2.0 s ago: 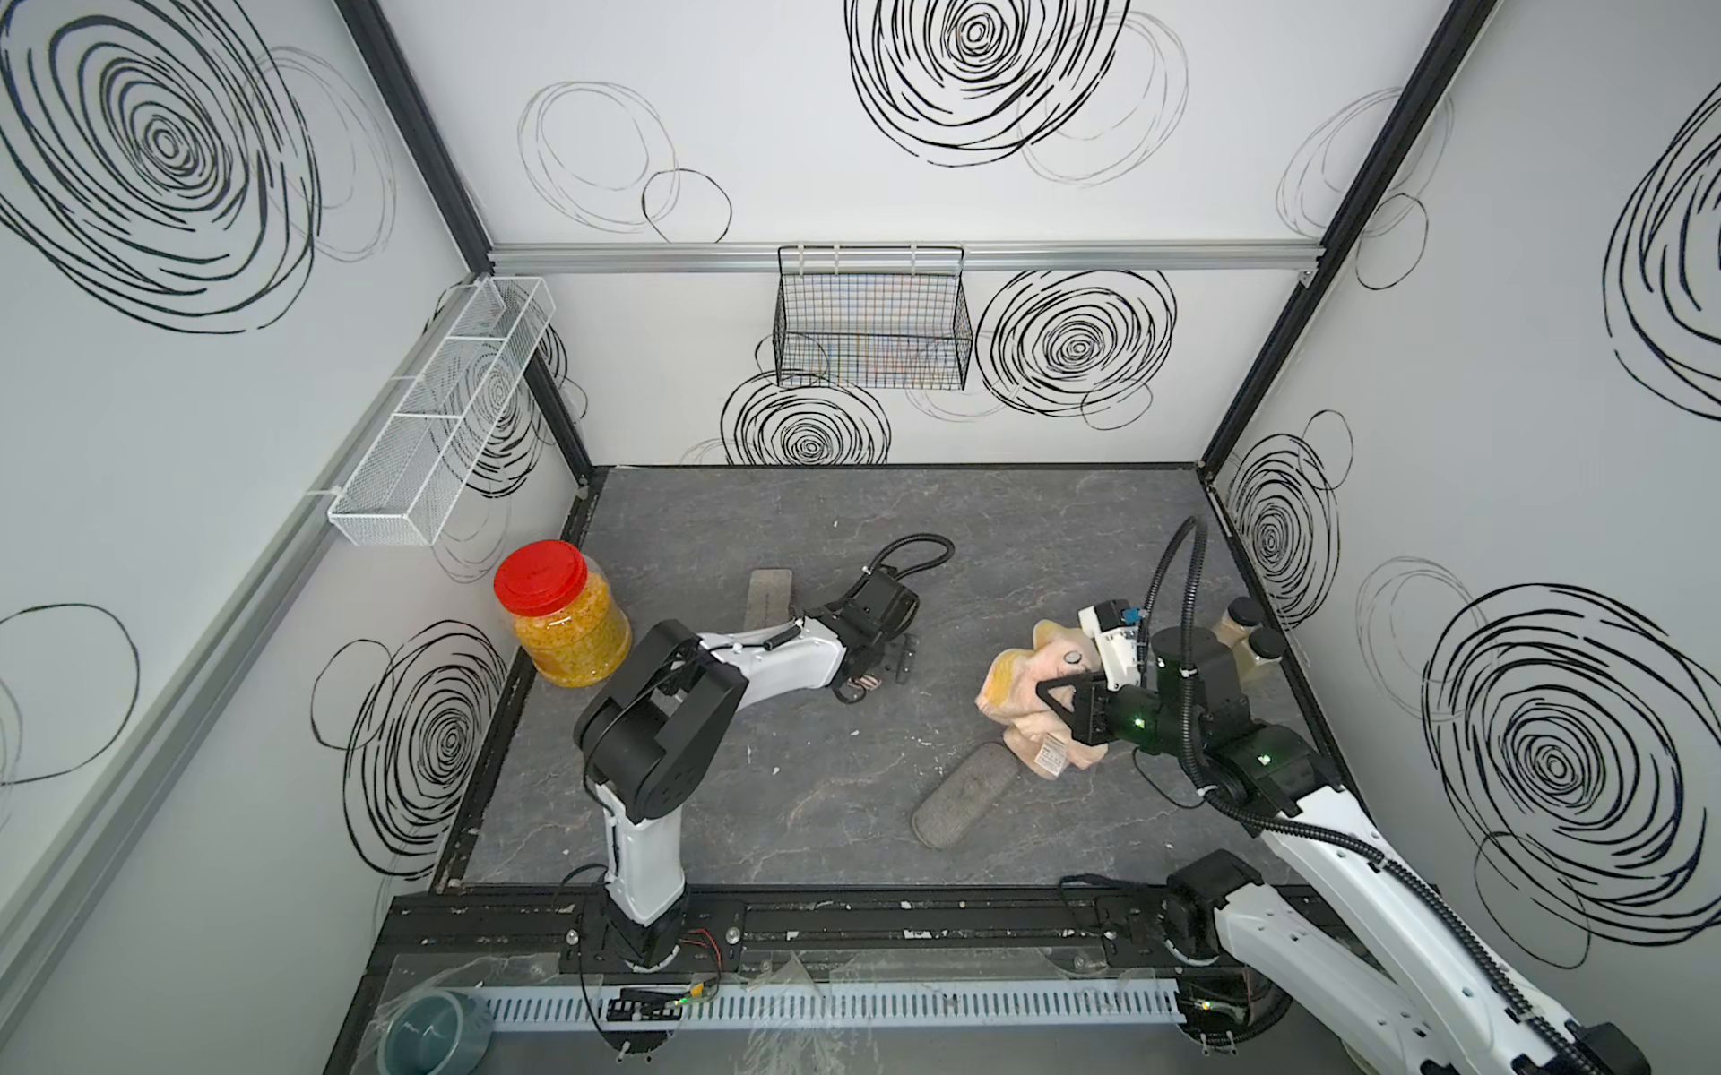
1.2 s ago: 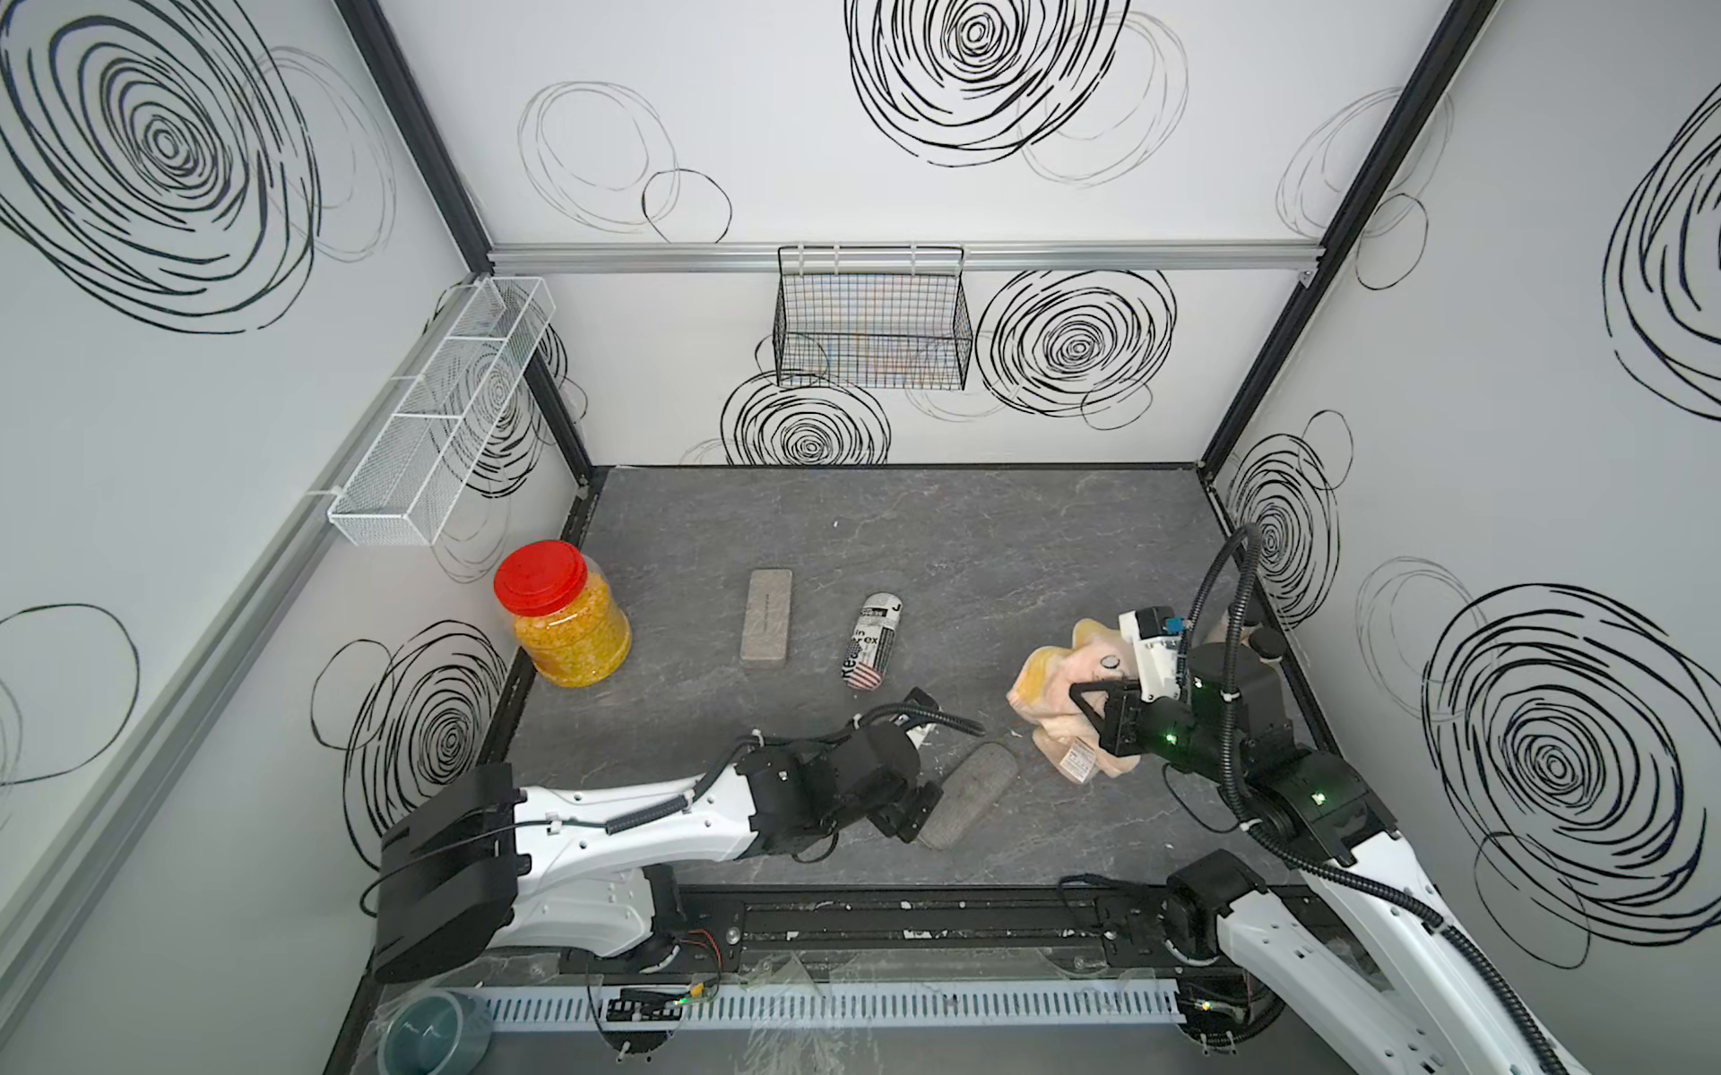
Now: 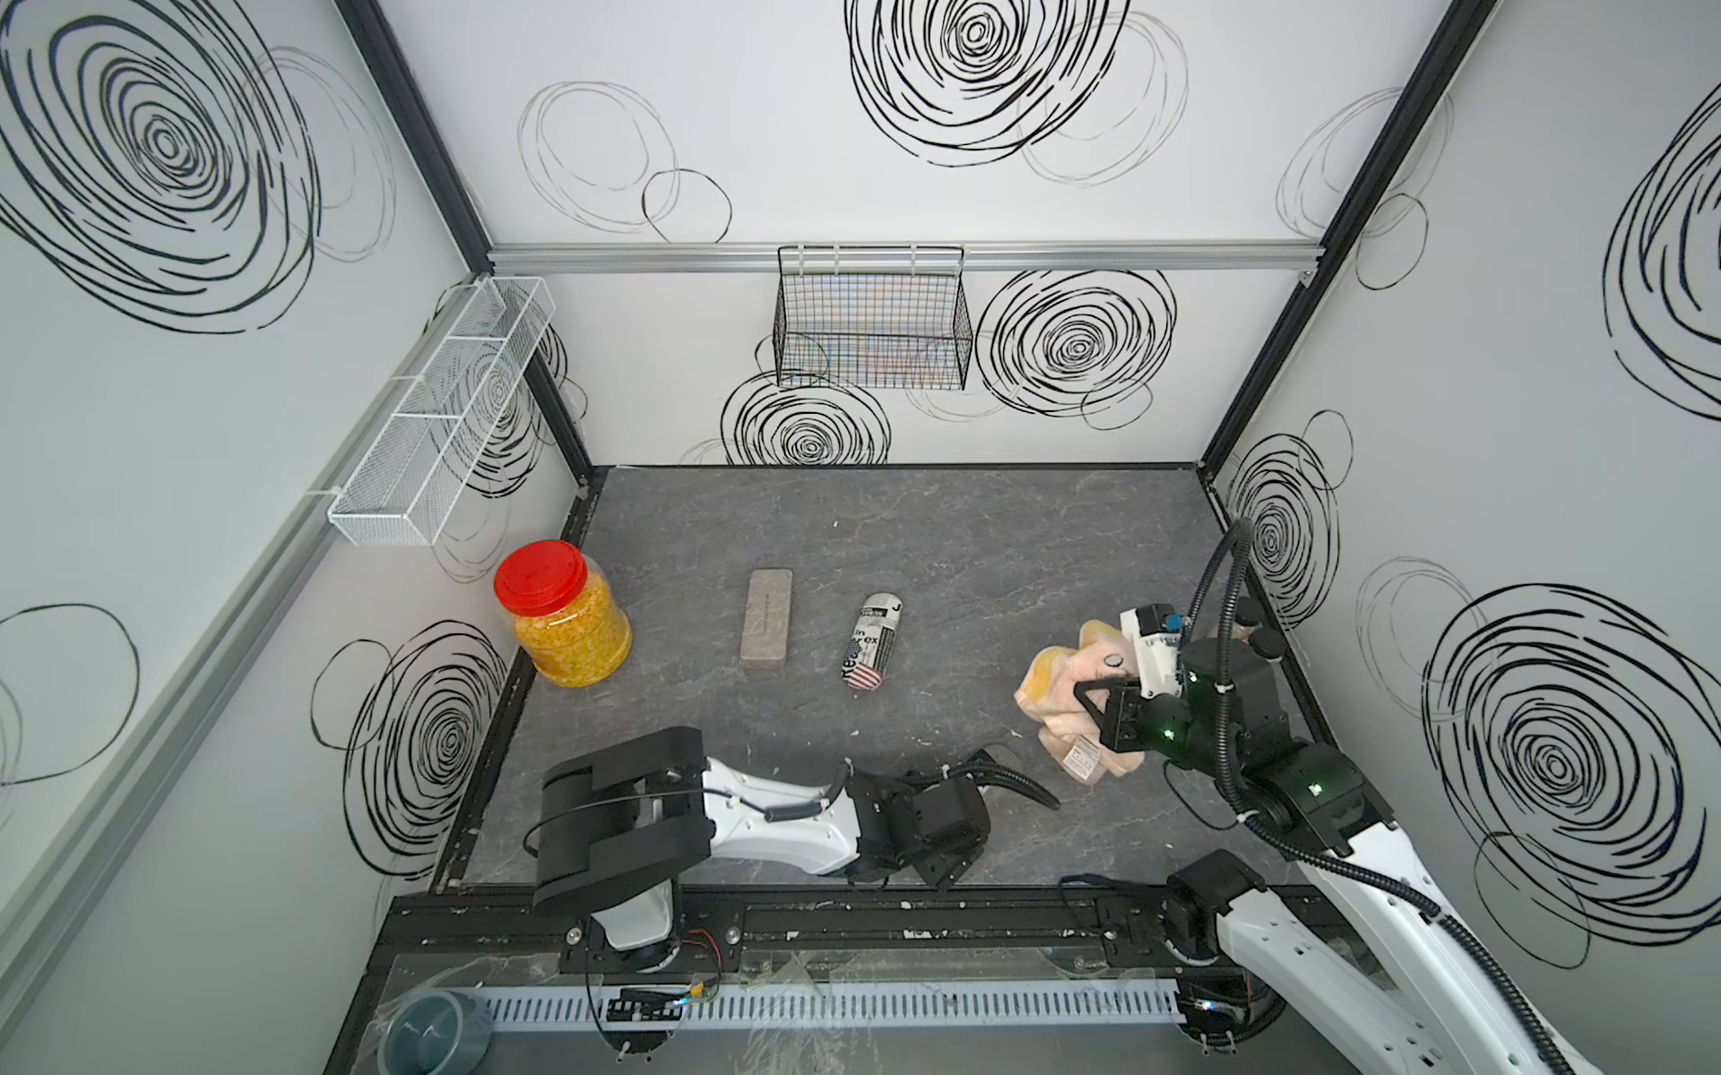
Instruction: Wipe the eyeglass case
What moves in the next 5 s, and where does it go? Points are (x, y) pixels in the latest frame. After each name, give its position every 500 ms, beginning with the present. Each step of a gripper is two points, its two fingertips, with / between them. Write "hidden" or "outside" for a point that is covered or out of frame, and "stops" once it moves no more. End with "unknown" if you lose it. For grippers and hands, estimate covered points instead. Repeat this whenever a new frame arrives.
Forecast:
grey oval eyeglass case: (965, 795) (964, 780) (959, 763) (951, 746) (949, 742) stops
peach and yellow cloth: (1081, 701) (1056, 698) (1018, 695) (975, 691) (981, 678) (982, 682) (986, 678) (990, 675) (992, 675) (973, 683) (990, 675)
robot's left gripper: (929, 800)/(968, 847) (933, 797)/(964, 832) (931, 763)/(963, 794) (927, 746)/(960, 775) (923, 739)/(958, 767) stops
robot's right gripper: (1077, 690)/(1084, 689) (1068, 692)/(1075, 692) (996, 689)/(1002, 688) (956, 700)/(962, 698) (972, 673)/(978, 671) (982, 667)/(989, 665) (959, 692)/(965, 689) (978, 671)/(984, 669) (993, 666)/(1000, 665) (965, 683)/(972, 681) (981, 670)/(988, 668)

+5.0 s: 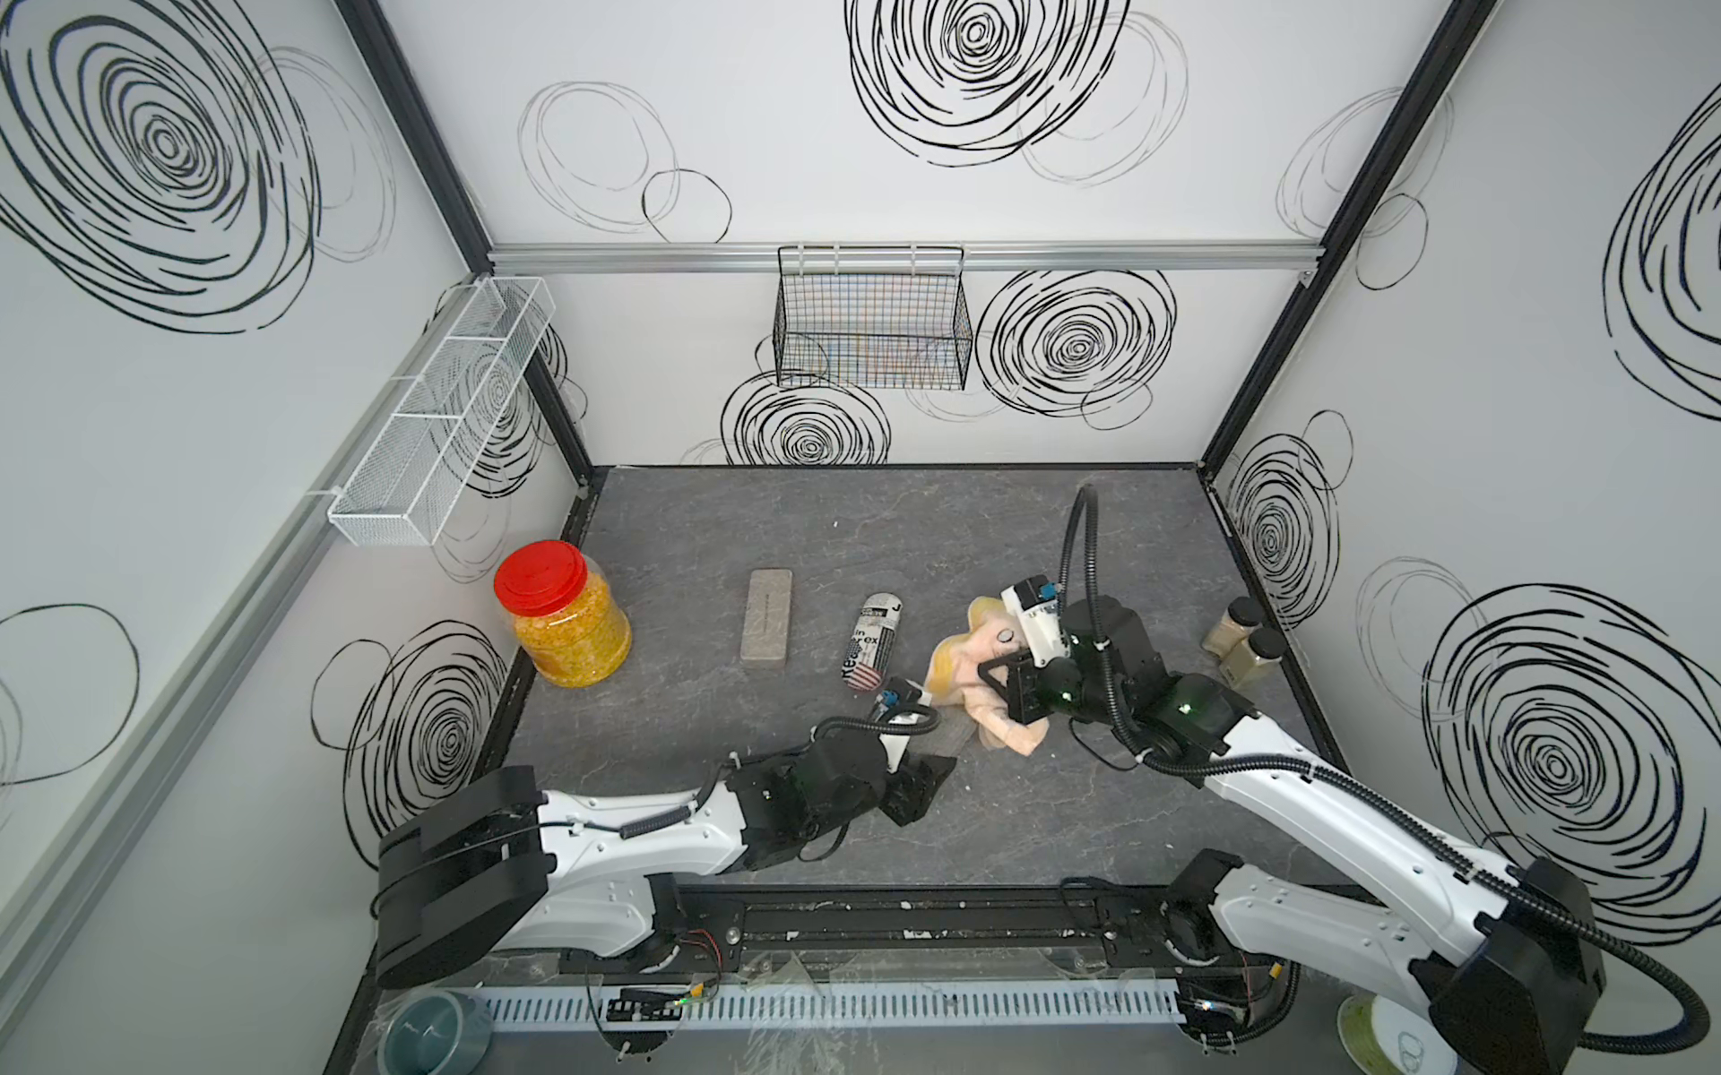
peach and yellow cloth: (990, 675) (981, 679) (968, 682) (998, 672) (991, 667) (973, 665) (973, 661) (963, 670) (974, 665) (988, 643) (1002, 621)
robot's left gripper: (917, 735)/(952, 761) (916, 735)/(951, 761) (917, 735)/(952, 760) (913, 739)/(947, 761) (908, 731)/(934, 734) (914, 733)/(936, 730) (919, 734)/(940, 732) (919, 737)/(938, 738) (915, 741)/(933, 745) stops
robot's right gripper: (981, 670)/(988, 668) (961, 686)/(967, 683) (967, 673)/(974, 671) (983, 662)/(990, 661) (974, 661)/(980, 658) (959, 664)/(965, 662) (935, 686)/(940, 683) (967, 653)/(973, 651) (998, 641)/(1005, 640) (1007, 621)/(1011, 620) (999, 624)/(1004, 624)

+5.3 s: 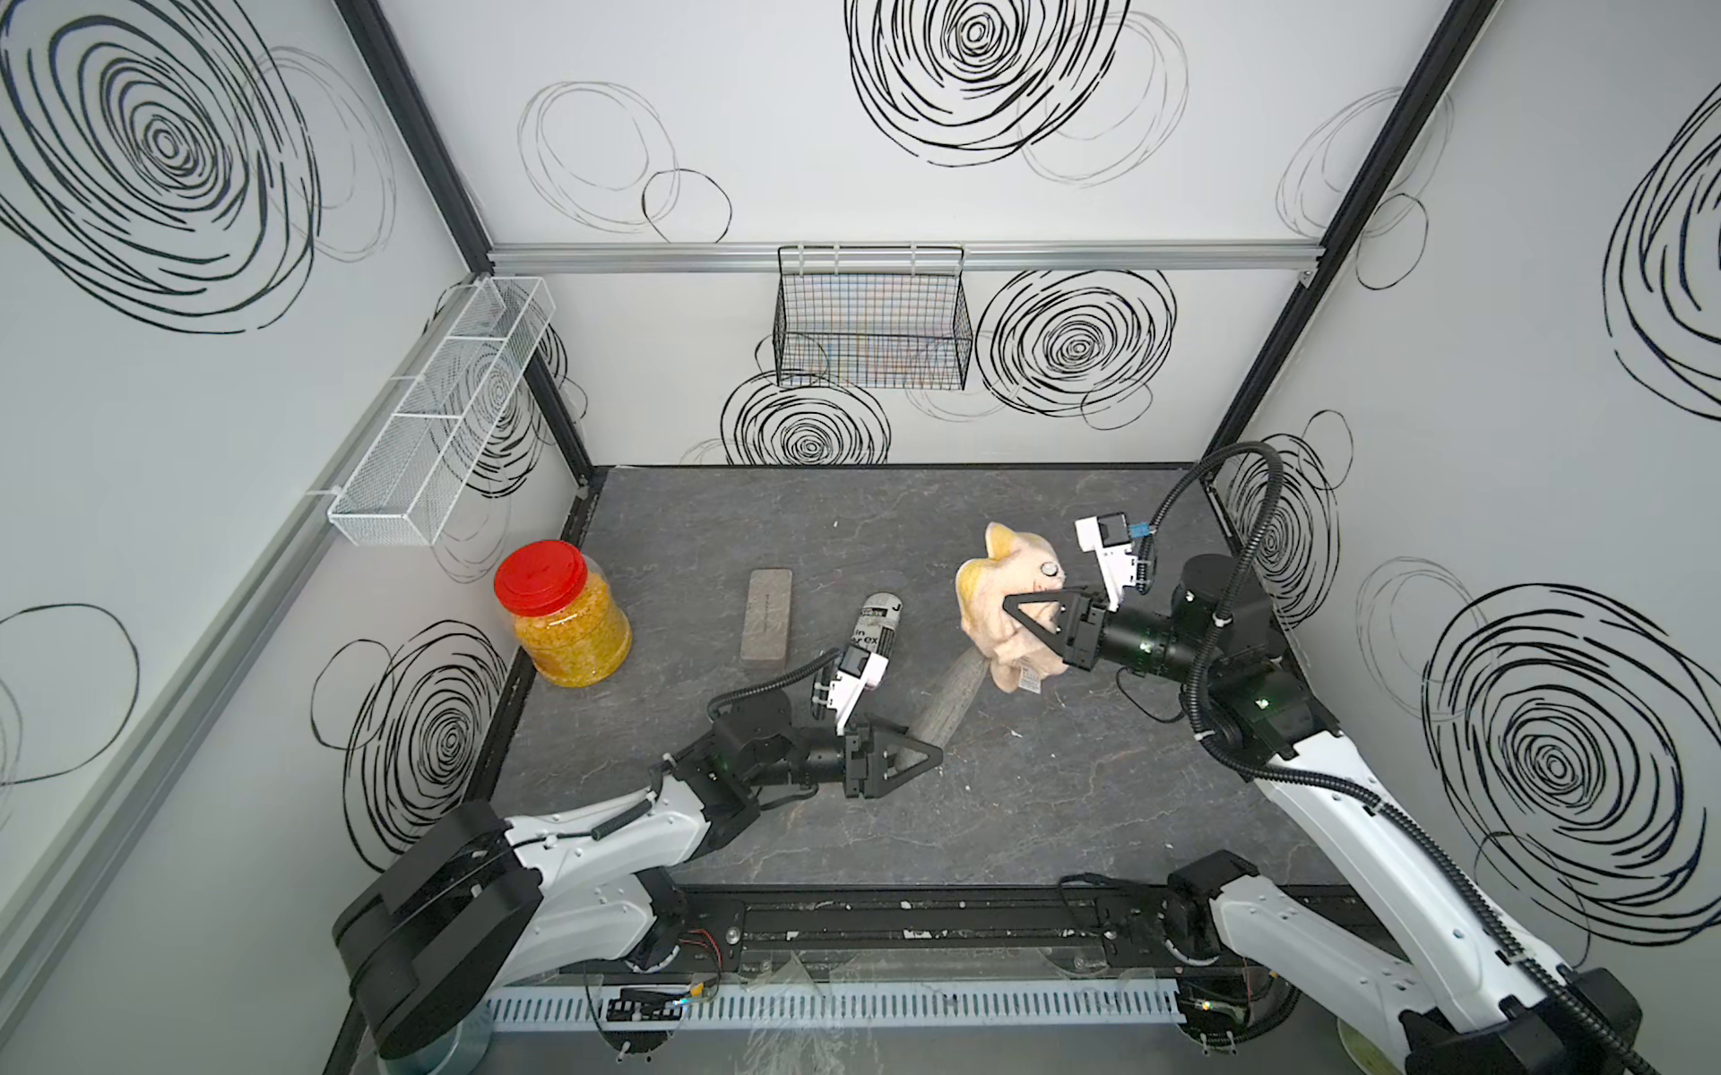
grey oval eyeglass case: (947, 704) (948, 703) (949, 702) (949, 689) (949, 668) (947, 666) (945, 668) (948, 673) (946, 675) (945, 687) (963, 728)
peach and yellow cloth: (1011, 607) (1013, 624) (1015, 640) (1014, 661) (1005, 690) (1000, 686) (1011, 644) (1019, 627) (1008, 666) (1002, 691) (1039, 651)
robot's left gripper: (930, 744)/(941, 757) (931, 746)/(942, 759) (931, 745)/(942, 759) (931, 732)/(943, 744) (943, 712)/(955, 720) (942, 712)/(954, 720) (941, 717)/(953, 725) (942, 721)/(954, 730) (941, 728)/(953, 738) (942, 722)/(953, 734) (938, 758)/(965, 784)
robot's right gripper: (1005, 602)/(1008, 601) (995, 636)/(1000, 635) (996, 622)/(999, 620) (1029, 627)/(1035, 626) (976, 686)/(980, 683) (981, 672)/(986, 669) (965, 691)/(969, 687) (985, 652)/(990, 648) (984, 645)/(989, 643) (971, 707)/(974, 703) (1052, 609)/(1058, 608)

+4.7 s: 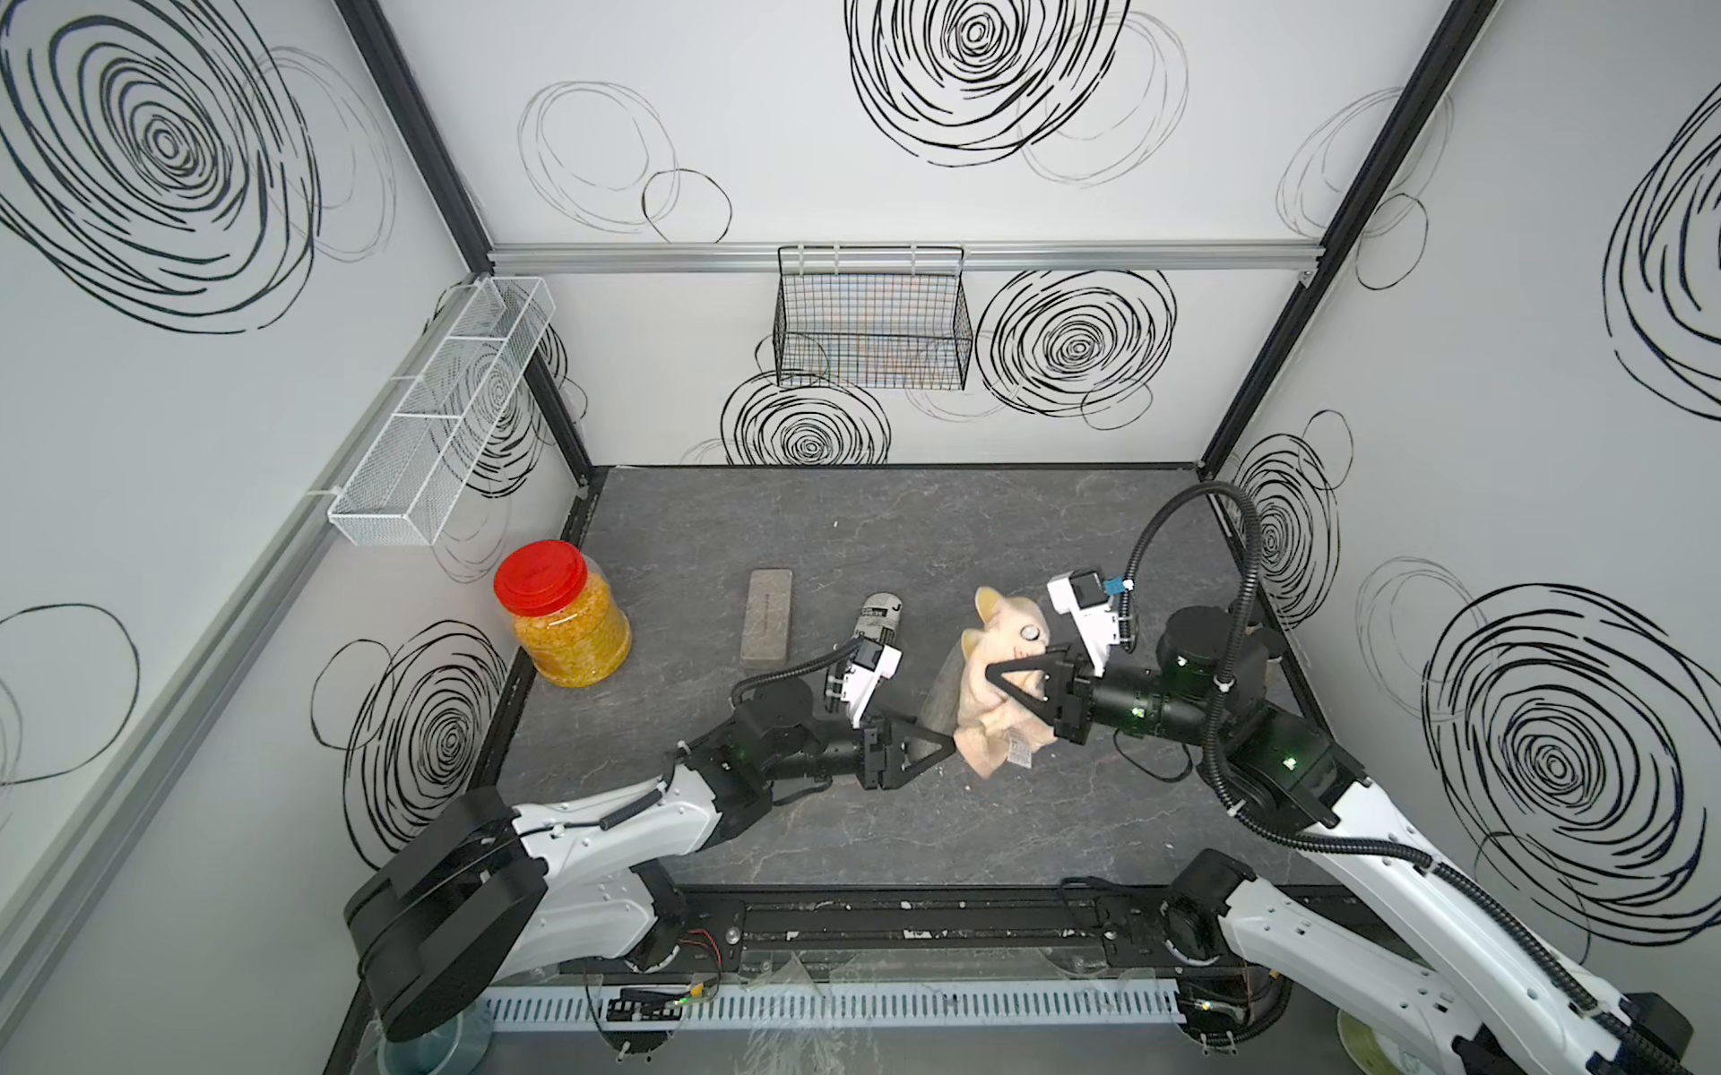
grey oval eyeglass case: (947, 696) (974, 749) (955, 752) (943, 756) stops
peach and yellow cloth: (1006, 683) (1061, 630) (1020, 660) (974, 696) (952, 707) (941, 707) (966, 709) (936, 704) (971, 709) (949, 706) (922, 702)
robot's left gripper: (939, 735)/(954, 748) (934, 764)/(964, 803) (909, 759)/(931, 808) (903, 751)/(923, 799) stops
robot's right gripper: (988, 669)/(992, 665) (1054, 614)/(1061, 613) (1000, 640)/(1004, 638) (941, 701)/(945, 698) (926, 706)/(931, 704) (928, 708)/(933, 705) (946, 695)/(952, 693) (907, 714)/(912, 711) (957, 697)/(962, 695) (924, 704)/(929, 701) (900, 708)/(905, 705)

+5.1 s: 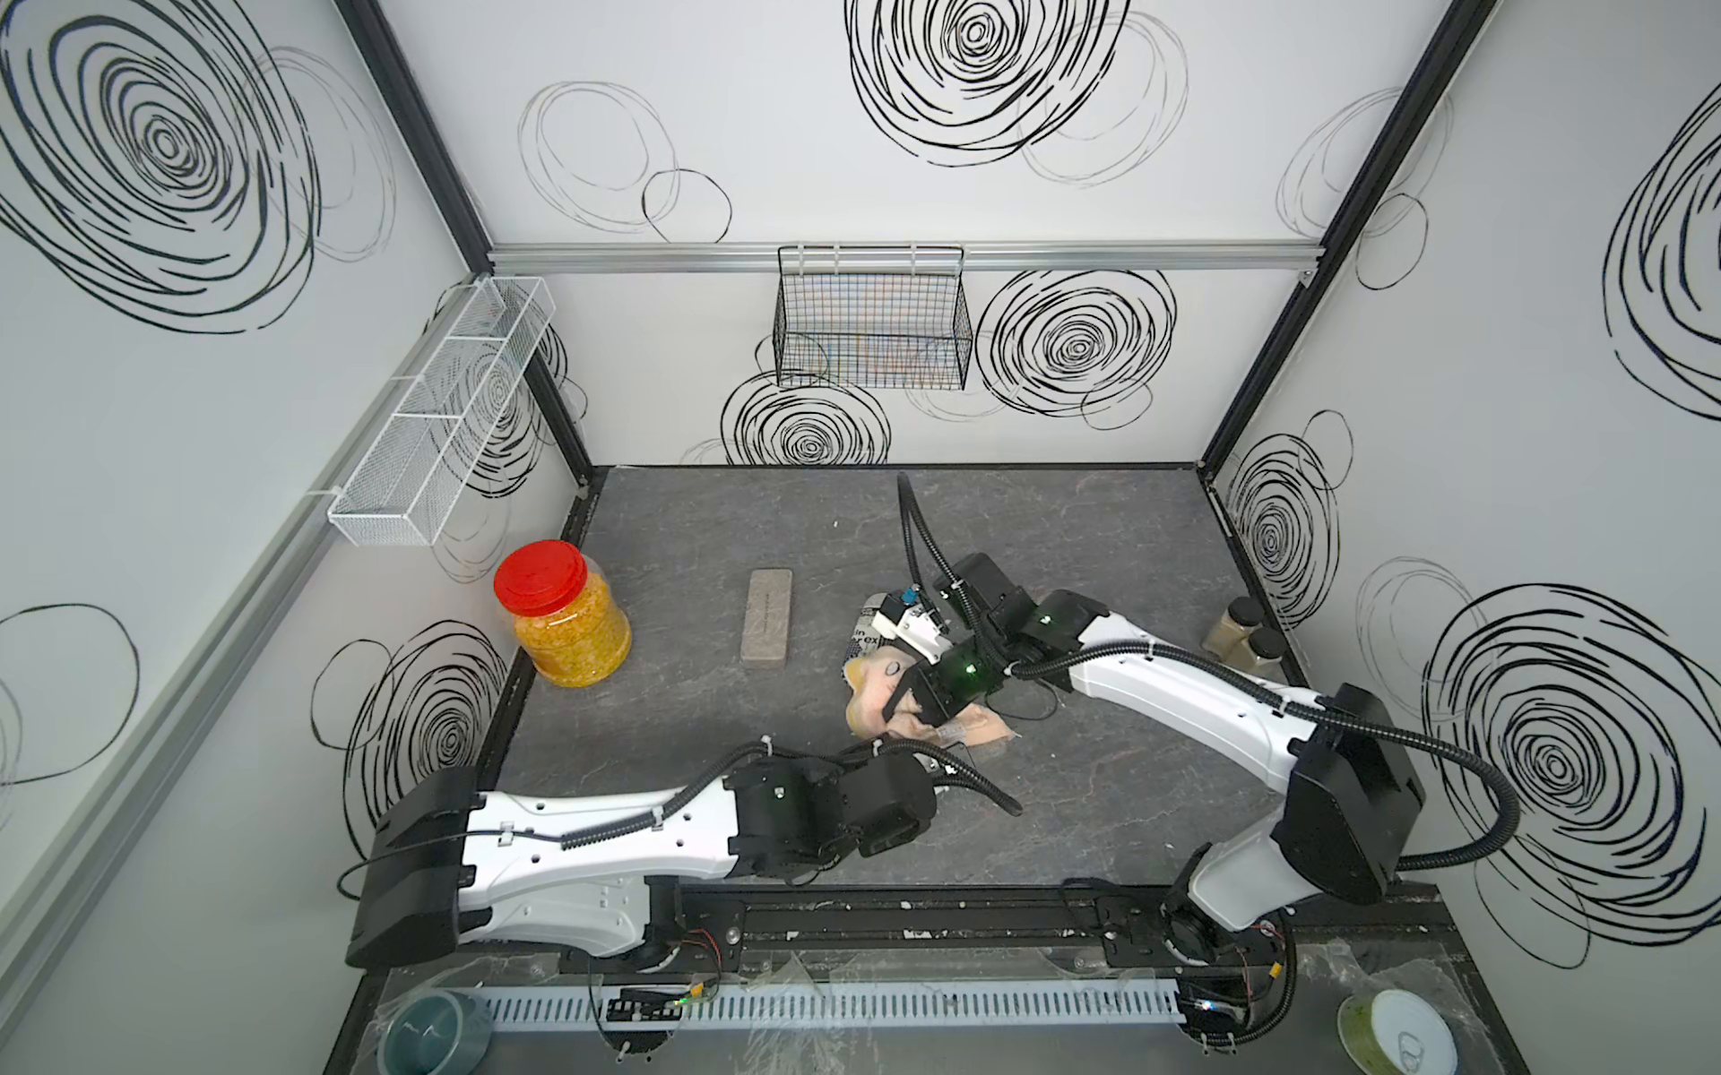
peach and yellow cloth: (917, 701) (992, 704) (1073, 699) (1069, 692) (1059, 683) (1057, 675) (1092, 666) (1102, 664) (1111, 664) (1118, 679) (1115, 682)
robot's left gripper: (897, 747)/(917, 795) (900, 744)/(920, 791) (886, 767)/(919, 802) (877, 783)/(918, 805) (883, 776)/(944, 802) (968, 812)/(1029, 854) (946, 743)/(993, 790) (869, 758)/(922, 814) (907, 744)/(959, 796) (936, 718)/(987, 766) (931, 743)/(977, 791)
robot's right gripper: (889, 713)/(894, 710) (984, 689)/(990, 687) (1062, 684)/(1069, 685) (1060, 676)/(1067, 677) (1047, 669)/(1054, 670) (1053, 649)/(1058, 650) (1087, 650)/(1094, 651) (1097, 646)/(1104, 648) (1104, 652)/(1111, 653) (1112, 665)/(1119, 666) (1111, 666)/(1118, 667)

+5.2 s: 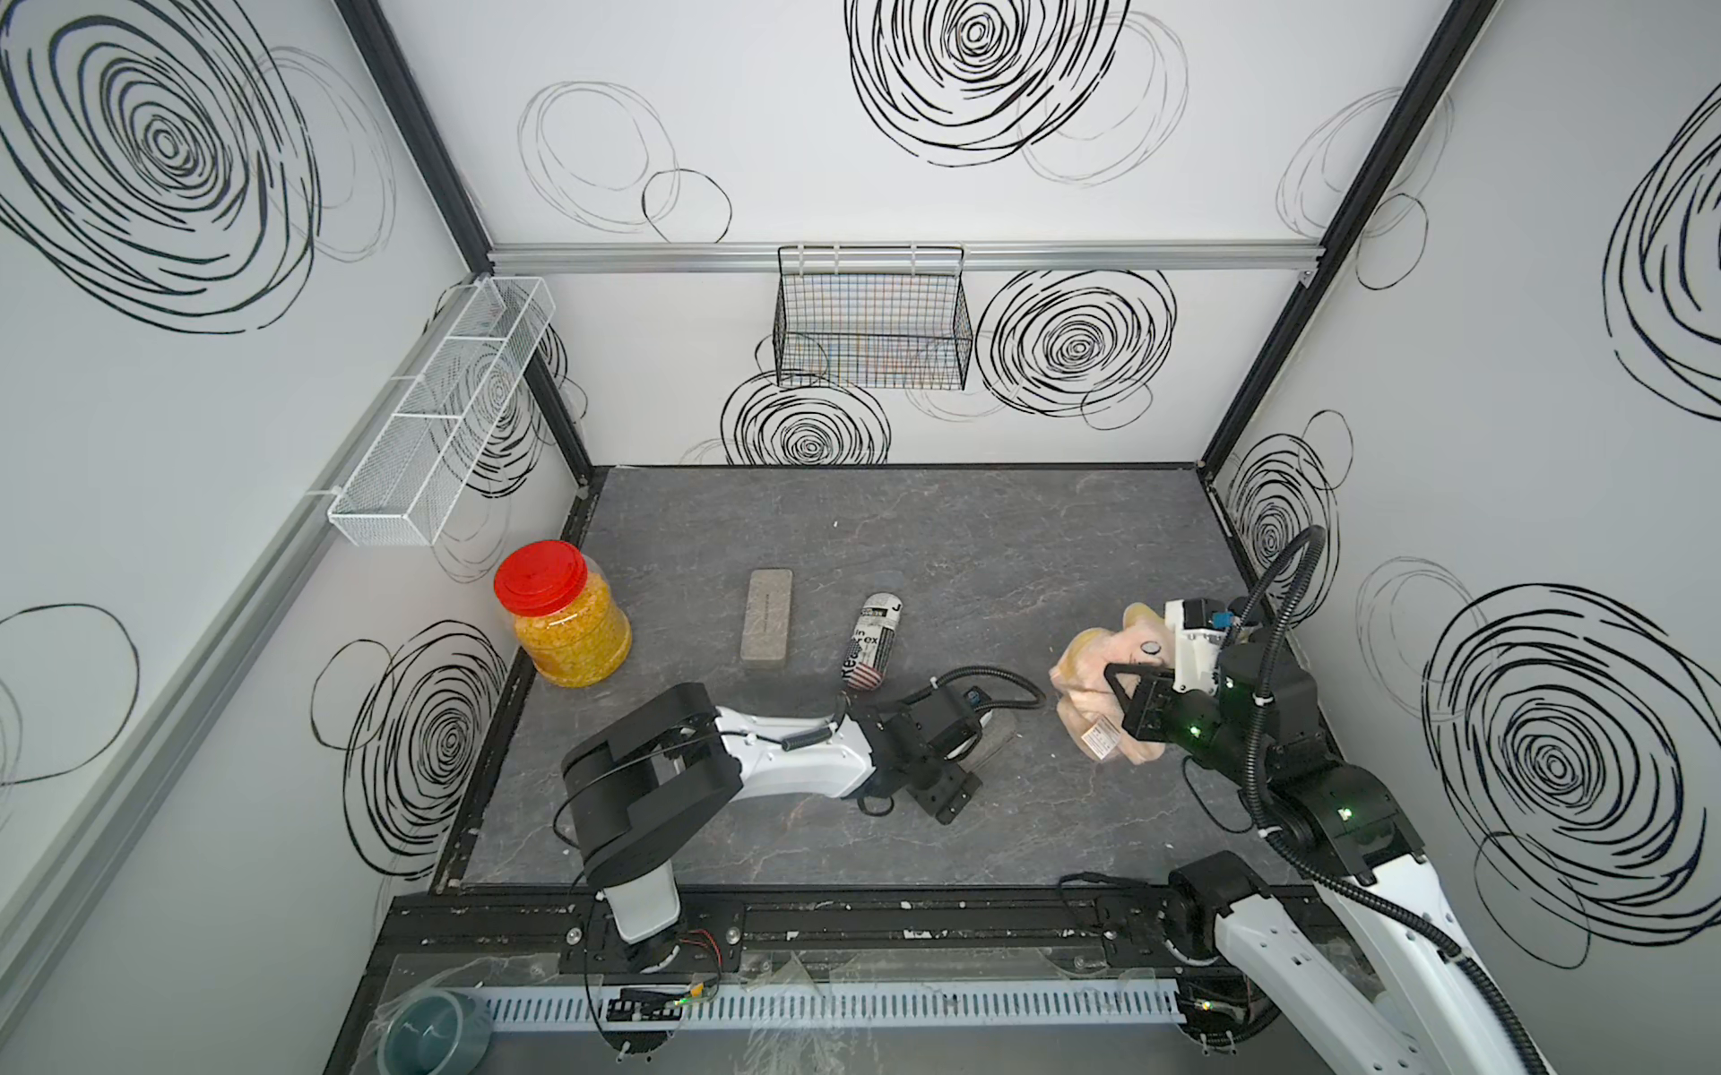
grey oval eyeglass case: (968, 758) (969, 758) (971, 760) (963, 754) (960, 747) (960, 747) (955, 726) (950, 706) (951, 691) stops
peach and yellow cloth: (1113, 683) (1109, 688) (1076, 684) (1028, 672) (1008, 666) (995, 685) (1005, 678) (1016, 671) (1018, 671) (996, 682) (973, 688)
robot's left gripper: (926, 750)/(967, 793) (935, 753)/(970, 792) (942, 756)/(972, 793) (931, 751)/(962, 785) (934, 742)/(966, 775) (936, 742)/(968, 776) (941, 741)/(974, 775) (926, 732)/(955, 753) (943, 729)/(962, 740) stops
robot's right gripper: (1107, 670)/(1114, 671) (1106, 675)/(1113, 676) (1067, 671)/(1073, 671) (967, 701)/(972, 698) (999, 664)/(1005, 662) (979, 687)/(986, 684) (965, 706)/(970, 702) (1043, 643)/(1050, 641) (965, 706)/(969, 702) (999, 650)/(1006, 647) (976, 673)/(982, 670)

